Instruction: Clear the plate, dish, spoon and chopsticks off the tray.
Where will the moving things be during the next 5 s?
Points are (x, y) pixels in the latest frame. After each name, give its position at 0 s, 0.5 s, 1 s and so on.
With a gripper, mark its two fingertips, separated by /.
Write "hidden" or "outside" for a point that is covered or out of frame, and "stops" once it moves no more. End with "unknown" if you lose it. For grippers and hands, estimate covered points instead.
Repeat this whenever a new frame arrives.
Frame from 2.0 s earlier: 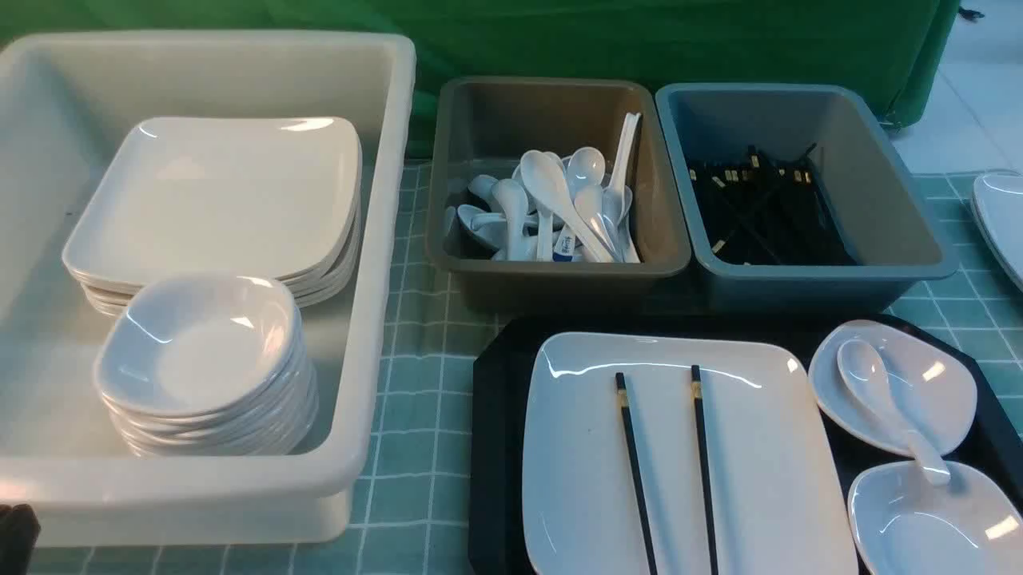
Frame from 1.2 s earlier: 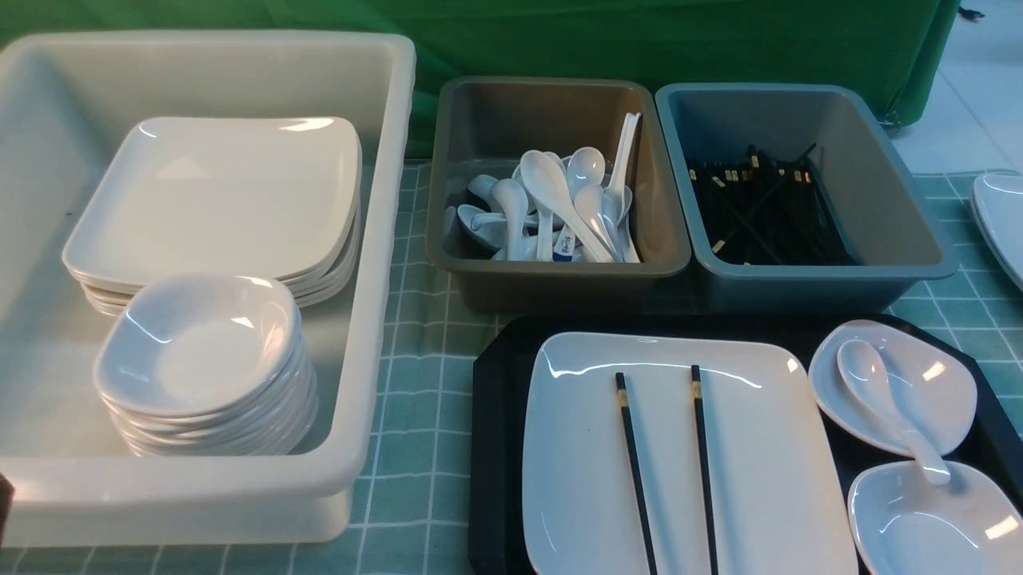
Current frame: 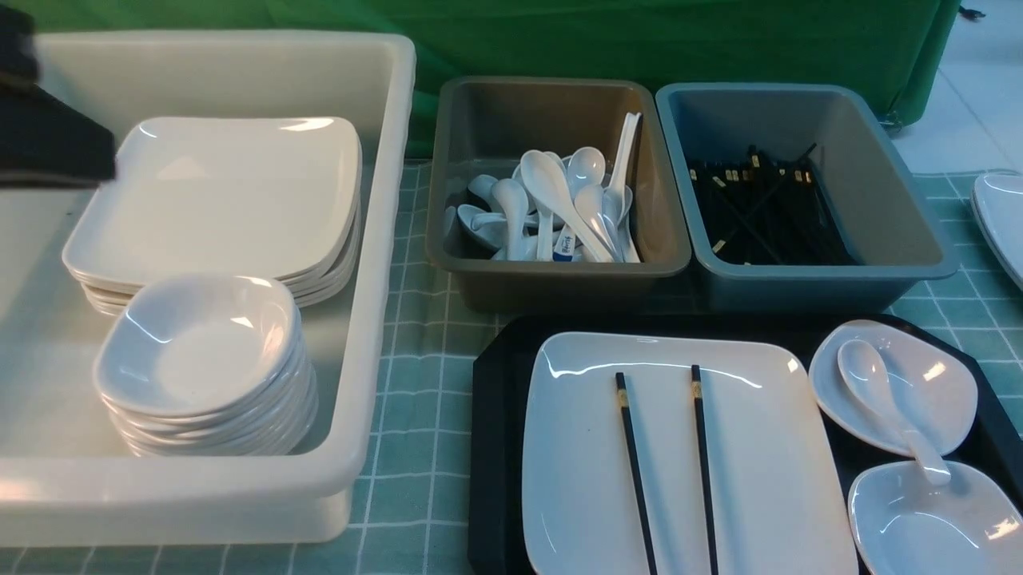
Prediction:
black chopstick: (638, 481) (638, 481) (638, 481) (637, 481) (635, 481) (632, 481) (641, 481) (659, 482) (698, 452) (770, 282) (797, 129)
black chopstick: (705, 474) (705, 474) (705, 474) (705, 474) (705, 474) (705, 474) (693, 474) (683, 475) (701, 447) (773, 279) (805, 126)
robot's left gripper: (105, 167)/(107, 167) (457, 408)/(457, 408) (594, 414)/(603, 417) (386, 271)/(395, 272) (227, 346)/(237, 347) (229, 333)/(239, 334) (229, 333)/(239, 334) (229, 333)/(239, 334) (230, 332)/(240, 333) (244, 328)/(254, 329) (251, 332)/(261, 332)
robot's right gripper: outside outside outside (756, 474)/(841, 451) (640, 484)/(723, 469) (623, 467)/(707, 455) (622, 465)/(705, 451) (638, 468)/(707, 455) (660, 458)/(678, 454) (752, 153)/(769, 154) (790, 62)/(810, 65)

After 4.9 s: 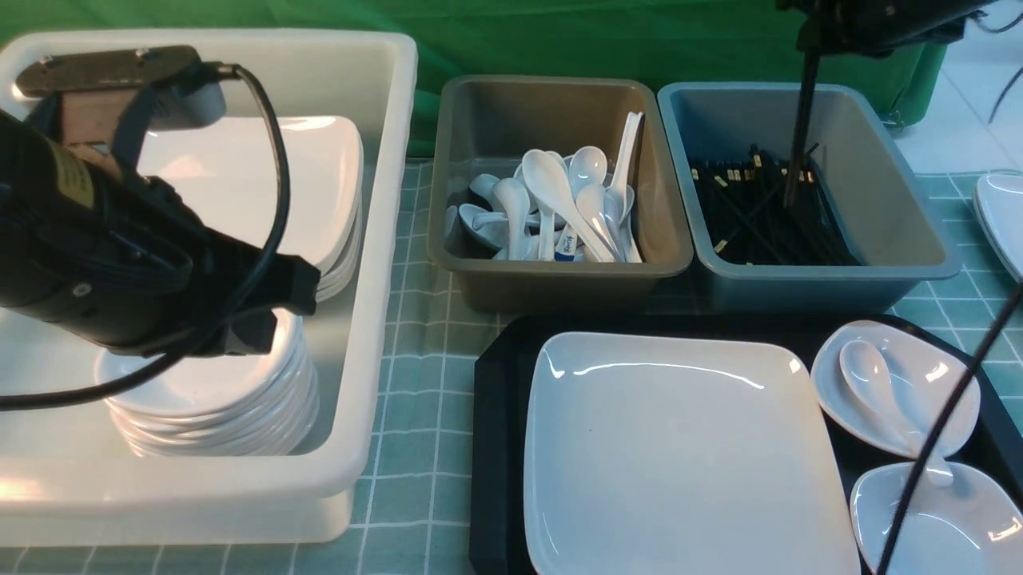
black chopstick: (804, 109) (770, 209) stops
black chopstick: (809, 105) (788, 208) stops
white soup spoon: (886, 402) (886, 402) (886, 402) (889, 401) (812, 282) (614, 125) (526, 227) stops
small white dish: (938, 530) (938, 530) (938, 530) (938, 530) (938, 530) (938, 530) (938, 530) (938, 530) (879, 459) (751, 307) (623, 155)
robot's left gripper: (251, 332)/(261, 332) (251, 332)/(261, 333) (257, 326)/(267, 326) (258, 325)/(268, 326) (259, 325)/(268, 326) (276, 340)/(286, 341) (279, 344)/(289, 345) (287, 332)/(296, 333) (287, 332)/(296, 333) (217, 329)/(227, 330) outside
robot's right gripper: (803, 39)/(819, 42) (811, 111)/(869, 114) (921, 375)/(959, 371) (869, 422)/(915, 416) (866, 336)/(890, 335) (603, 122)/(639, 119) (829, 190)/(833, 188) outside/(955, 554) outside (911, 473)/(919, 468) (592, 180)/(599, 174)

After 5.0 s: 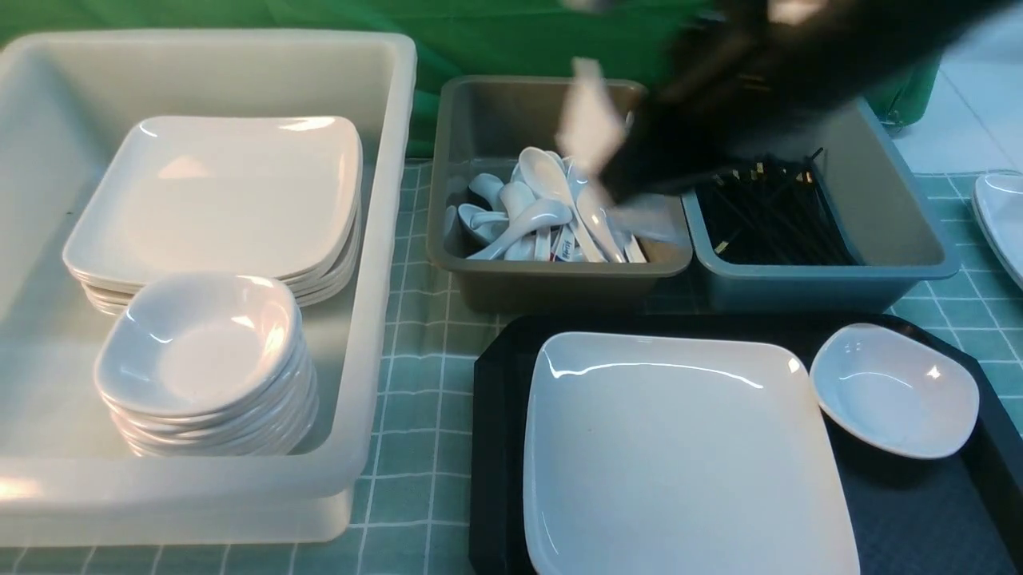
small white dish: (623, 155) (424, 240) (224, 325) (185, 342) stops
small white dish: (893, 388) (893, 388) (893, 388) (893, 388) (893, 388) (902, 394) (909, 374) (790, 333) (512, 336) (233, 338) (181, 338)
robot's left gripper: outside outside outside outside (140, 303)/(150, 303) (170, 317)/(180, 316) (161, 321)/(170, 321) (99, 331)/(110, 330) outside outside outside
robot's right gripper: (592, 180)/(599, 174) (206, 269)/(210, 260) (168, 369)/(188, 304) (408, 161)/(424, 134) (940, 354)/(963, 341) (855, 452)/(905, 418) (864, 439)/(879, 428) (756, 208)/(764, 203) (188, 202)/(195, 193) (140, 334)/(152, 310) (376, 257)/(391, 228)

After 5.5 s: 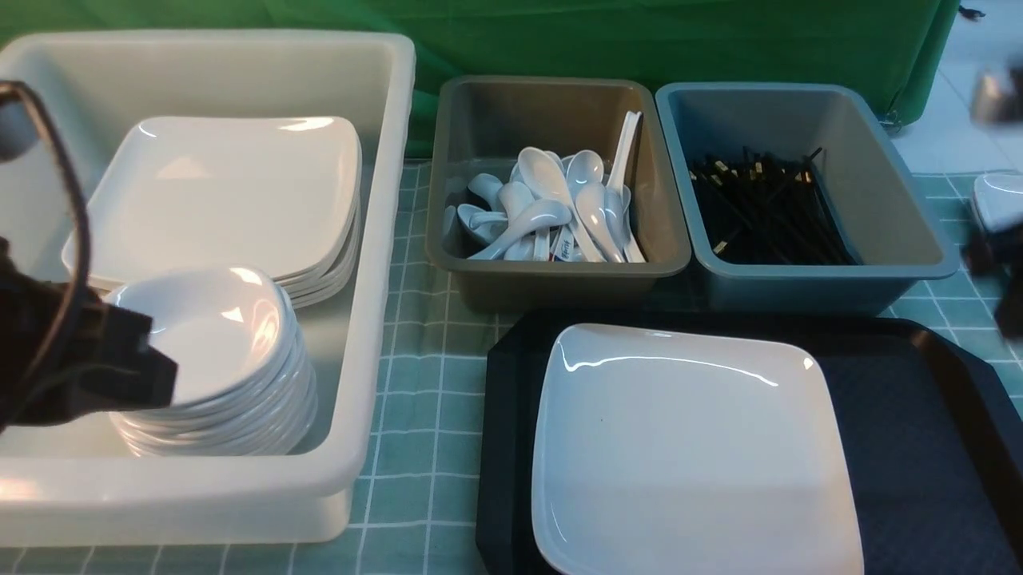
white square plate: (694, 460) (694, 460) (781, 456) (839, 454) (839, 455) (839, 455) (854, 451) (818, 430) (747, 383) (678, 236) (281, 35)
robot's left gripper: (154, 383)/(164, 383) (191, 378)/(201, 378) (200, 382)/(209, 382) (421, 423)/(430, 425) (633, 493)/(698, 513) (675, 516)/(735, 524) (705, 513)/(719, 514) (676, 414)/(681, 415) (626, 354)/(630, 354) (529, 192)/(533, 191) outside
robot's right gripper: (995, 328)/(1012, 327) (824, 482)/(872, 491) (868, 484)/(885, 487) (924, 500)/(1008, 509) outside outside outside stops

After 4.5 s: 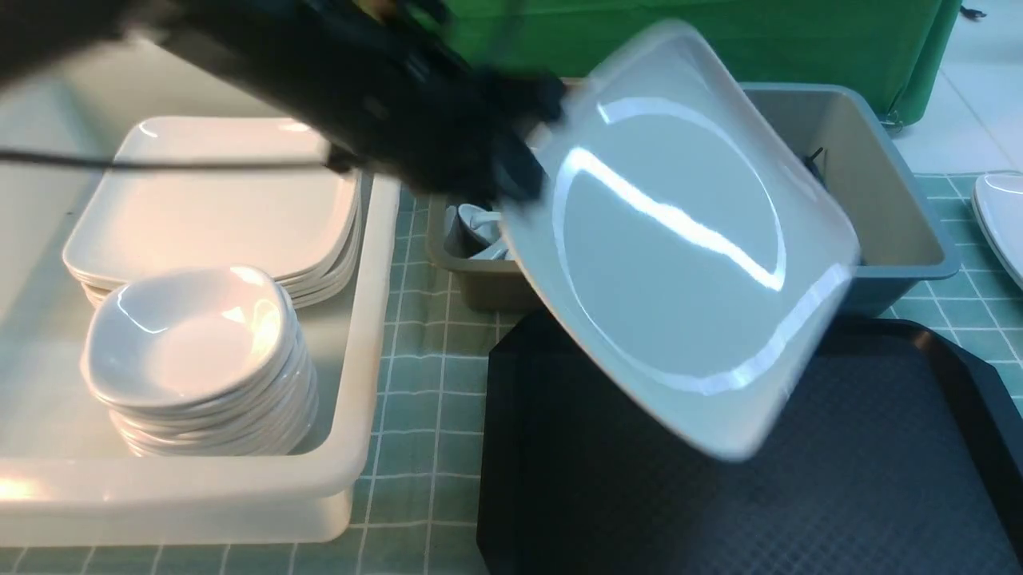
white square plate: (678, 236) (281, 35) (136, 87) (179, 138) (210, 182) (216, 195) stops
robot's left gripper: (529, 192)/(533, 191) outside (21, 112)/(24, 109) (56, 154)/(58, 152) (63, 206)/(102, 188) outside/(39, 55) outside outside outside outside (7, 499)/(9, 499)

